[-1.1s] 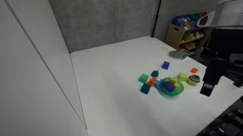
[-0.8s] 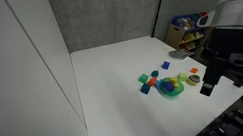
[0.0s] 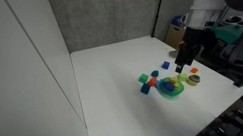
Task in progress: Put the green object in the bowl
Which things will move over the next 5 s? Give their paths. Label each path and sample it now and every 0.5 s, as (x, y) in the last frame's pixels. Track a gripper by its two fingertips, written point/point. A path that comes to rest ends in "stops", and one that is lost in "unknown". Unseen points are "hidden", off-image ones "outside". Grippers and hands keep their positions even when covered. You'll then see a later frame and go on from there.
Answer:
gripper: (189, 65)/(179, 72) (179, 60)/(168, 65) (178, 61)/(166, 62) (178, 61)/(166, 62) (183, 62)/(170, 63) (175, 64)/(164, 64) (167, 67)/(157, 68) (161, 70)/(152, 71) (160, 72)/(152, 73) (158, 72)/(153, 72) (158, 69)/(155, 70)

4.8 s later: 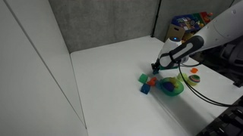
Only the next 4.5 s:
dark green toy: (156, 72) (158, 70) (166, 70) (172, 77) (178, 84) (181, 89) (180, 88) stops
gripper: (157, 71)/(154, 71) (160, 68)/(156, 69) (168, 69)/(164, 69) (176, 78)/(172, 79) (182, 86)/(178, 87) (184, 88)/(180, 89) (186, 87)/(179, 88) (188, 79)/(176, 81) (193, 69)/(180, 72) (204, 55)/(191, 58)

